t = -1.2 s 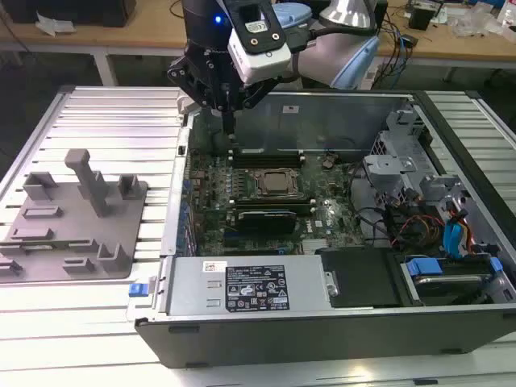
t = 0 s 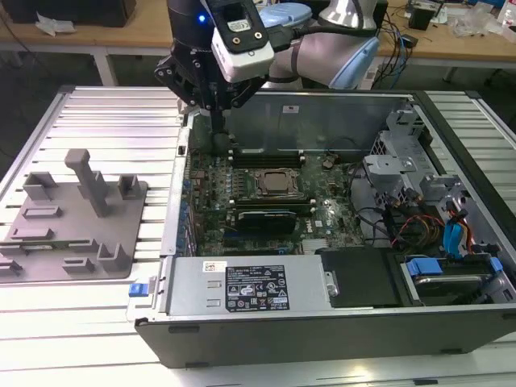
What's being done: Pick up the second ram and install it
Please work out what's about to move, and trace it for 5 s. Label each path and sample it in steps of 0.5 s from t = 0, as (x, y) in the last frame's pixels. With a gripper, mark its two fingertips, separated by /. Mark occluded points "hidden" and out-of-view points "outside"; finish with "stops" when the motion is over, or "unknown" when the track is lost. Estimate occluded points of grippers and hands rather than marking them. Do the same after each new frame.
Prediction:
gripper: (226, 140)/(226, 140) (210, 139)/(210, 139) (196, 139)/(196, 139) (183, 139)/(183, 139) (171, 139)/(171, 139) (149, 139)/(149, 139) (126, 141)/(126, 141) (106, 146)/(106, 146) (93, 152)/(93, 152) (87, 159)/(87, 159) (82, 164)/(82, 164)

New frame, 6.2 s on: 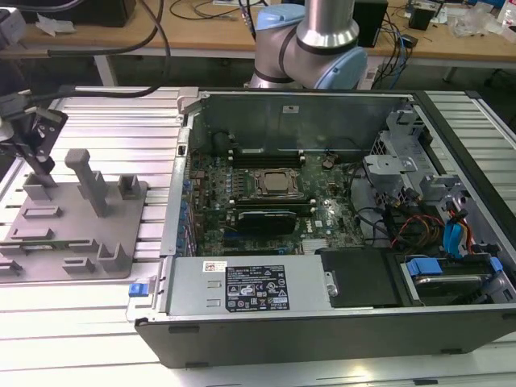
gripper: (56, 179)/(56, 179) (47, 184)/(47, 184) (32, 193)/(32, 193) (30, 198)/(30, 198) stops

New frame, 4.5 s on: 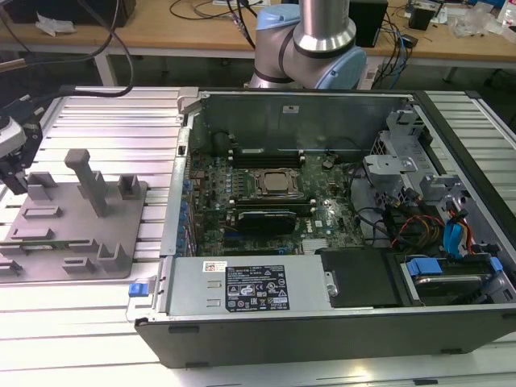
gripper: (28, 200)/(28, 200) (27, 201)/(27, 201) (27, 201)/(27, 201) (26, 202)/(26, 202) (25, 203)/(25, 203) (25, 204)/(25, 204) (24, 205)/(24, 205) (23, 207)/(23, 207) (24, 209)/(24, 209) (27, 216)/(27, 216) (30, 223)/(30, 223)

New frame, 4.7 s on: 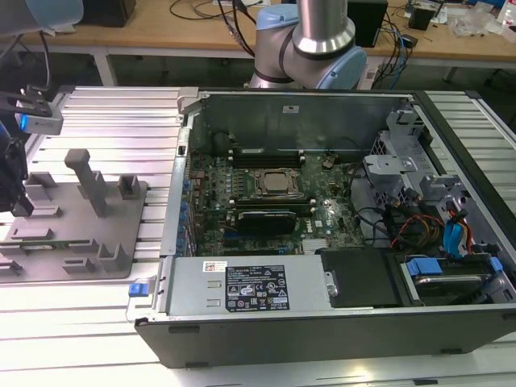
gripper: (29, 220)/(29, 220) (31, 225)/(31, 225) (33, 234)/(33, 234) (34, 241)/(34, 241) (36, 236)/(33, 246) (41, 243)/(38, 253) (45, 248)/(42, 258) (45, 248)/(42, 258) stops

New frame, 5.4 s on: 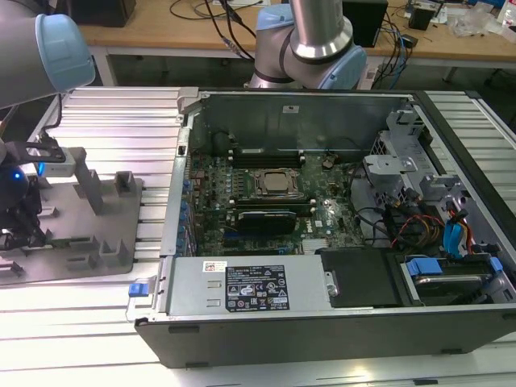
green RAM stick: (45, 244) (45, 244) (45, 244) (45, 244) (45, 244) (45, 244) (44, 243) (42, 238) (40, 234) (36, 226) (34, 218)
gripper: (41, 252)/(41, 252) (42, 252)/(42, 252) (42, 252)/(42, 252) (42, 252)/(42, 252) (42, 251)/(42, 251) (41, 251)/(41, 251) (41, 251)/(41, 251) (38, 247)/(38, 247) (35, 243)/(35, 243) (30, 236)/(30, 236) (22, 226)/(22, 226)

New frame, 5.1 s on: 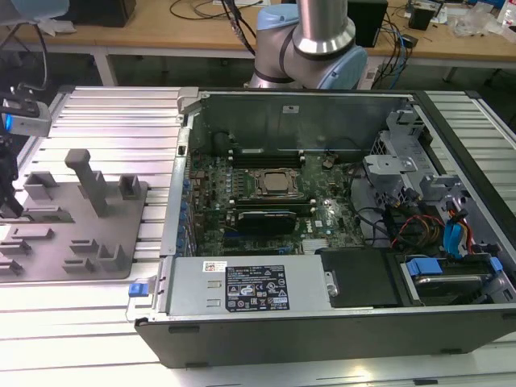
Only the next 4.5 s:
green RAM stick: (33, 217) (29, 206) (26, 194) (21, 179) (16, 164) (13, 152) (10, 140) (7, 129) (6, 119) (16, 115)
gripper: (21, 224)/(21, 224) (14, 215)/(14, 215) (5, 204)/(5, 204) outside outside outside outside outside outside outside

